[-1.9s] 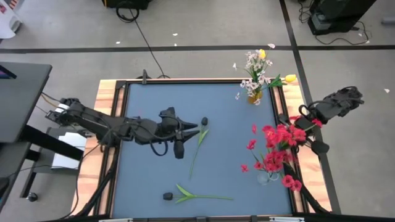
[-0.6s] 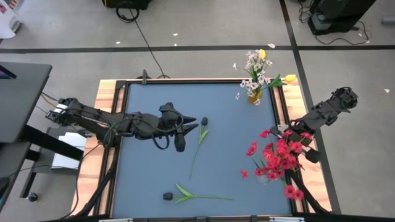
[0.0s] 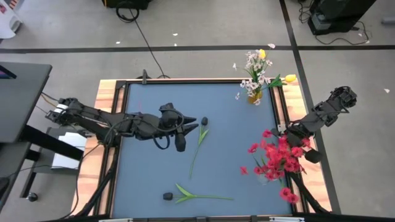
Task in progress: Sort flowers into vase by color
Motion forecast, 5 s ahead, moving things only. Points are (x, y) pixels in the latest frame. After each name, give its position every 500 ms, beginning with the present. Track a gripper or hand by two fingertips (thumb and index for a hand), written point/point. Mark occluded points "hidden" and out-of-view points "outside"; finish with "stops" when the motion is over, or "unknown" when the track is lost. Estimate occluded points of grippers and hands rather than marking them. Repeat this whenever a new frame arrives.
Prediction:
black tulip with green stem: (199, 142) (199, 142) (199, 142) (199, 142) (199, 142) (199, 142) (199, 142) (200, 140) (200, 138) (201, 136) (204, 132)
robot's left gripper: (196, 119)/(198, 124) (198, 122)/(200, 127) (201, 131)/(204, 136) (201, 135)/(206, 141) (192, 141)/(196, 148) (185, 144)/(189, 151) (184, 143)/(189, 149) (195, 134)/(200, 140) (198, 131)/(203, 136) (199, 134)/(199, 135) (201, 129)/(201, 129)
robot's right gripper: (282, 166)/(277, 162) (290, 159)/(282, 153) (290, 158)/(283, 153) (291, 152)/(286, 150) (294, 118)/(285, 115) (273, 118)/(267, 112) (252, 119)/(250, 115) (243, 123)/(242, 118) (243, 128)/(242, 123) (242, 124)/(242, 120) (239, 125)/(239, 120)

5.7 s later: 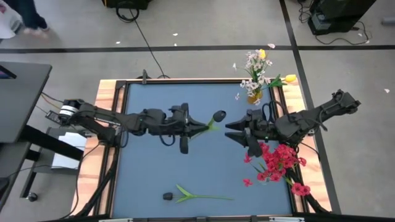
black tulip with green stem: (207, 126) (208, 127) (209, 128) (234, 128) (262, 128) (269, 138) (272, 150) (277, 155) (281, 155) (282, 157) (278, 156)
bunch of red flowers: (276, 163) (276, 163) (276, 163) (276, 163) (276, 163) (279, 165) (280, 166) (283, 169) (280, 168) stops
robot's left gripper: (208, 127)/(208, 127) (212, 125)/(212, 126) (212, 123)/(212, 123) (210, 126)/(211, 131) (208, 129)/(209, 136) (207, 126)/(209, 132) (207, 123)/(209, 129) (206, 122)/(209, 128) (205, 125)/(208, 131) (203, 134)/(205, 140) (202, 135)/(204, 141)
robot's right gripper: (226, 134)/(226, 126) (218, 124)/(219, 115) (213, 121)/(212, 117) (223, 118)/(223, 117) (255, 122)/(255, 122) (267, 135)/(267, 135) (268, 150)/(267, 149) (276, 164)/(271, 158) (293, 165)/(281, 156) (296, 169)/(285, 160) (286, 162)/(278, 153)

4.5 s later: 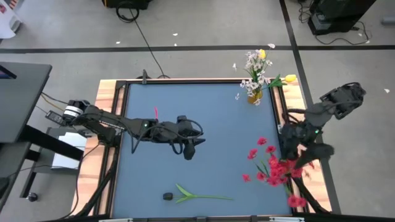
black tulip with green stem: (192, 196) (192, 196) (192, 196) (192, 196) (192, 196) (192, 197) (192, 191) (196, 182) (203, 175) stops
robot's left gripper: (203, 134)/(205, 140) (202, 135)/(204, 141) (194, 141)/(196, 147) (183, 167)/(184, 175) (188, 188)/(187, 195) (186, 194)/(185, 201) (184, 193)/(184, 194) (190, 176)/(190, 176) (199, 169)/(199, 170) stops
robot's right gripper: (296, 169)/(285, 160) (286, 162)/(278, 153) (254, 151)/(247, 140) (224, 151)/(222, 140) (219, 152)/(220, 144) (222, 159)/(222, 151) (223, 159)/(223, 152) (218, 157)/(219, 151) (207, 173)/(209, 167) (203, 180)/(205, 175) (204, 178)/(207, 173)

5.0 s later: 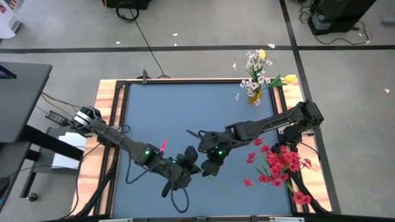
black tulip with green stem: (204, 173) (206, 168) (216, 154) (236, 141) (250, 150) (263, 160) (267, 164) (268, 169) stops
robot's left gripper: (200, 169)/(200, 170) (202, 168)/(201, 170) (198, 159)/(196, 170) (197, 155)/(197, 167) (197, 150)/(198, 162) (198, 145)/(200, 156) (198, 145)/(200, 156) (198, 145)/(200, 155) (196, 130)/(198, 137) (193, 103)/(194, 107) (192, 96)/(192, 98)
robot's right gripper: (204, 178)/(207, 173) (205, 175)/(205, 174) (207, 152)/(207, 151) (240, 137)/(240, 137) (255, 150)/(255, 150) (259, 159)/(259, 159) (267, 166)/(265, 163) (282, 172)/(275, 164) (280, 119)/(276, 111) (272, 103)/(272, 102) (257, 111)/(257, 110)

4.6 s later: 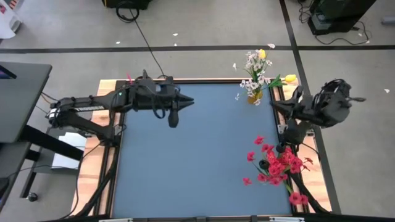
robot's left gripper: (193, 101)/(194, 104) (192, 96)/(192, 99) (177, 92)/(177, 94) (171, 94)/(172, 96) (167, 102)/(167, 104) (161, 113)/(161, 115) (159, 121)/(159, 121) (161, 124)/(161, 125) stops
robot's right gripper: (270, 103)/(270, 103) (253, 111)/(253, 111) (260, 100)/(260, 100) (269, 98)/(270, 98) (270, 102)/(270, 102) (269, 107)/(269, 107) (262, 108)/(262, 108) (270, 105)/(270, 105) (266, 110)/(266, 110) (267, 113)/(267, 113) (257, 117)/(257, 117)

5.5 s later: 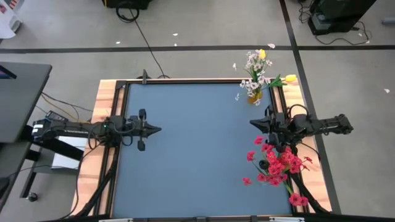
human hand: outside outside outside outside outside outside outside outside outside (1, 194)/(3, 187) (1, 183)/(7, 174)

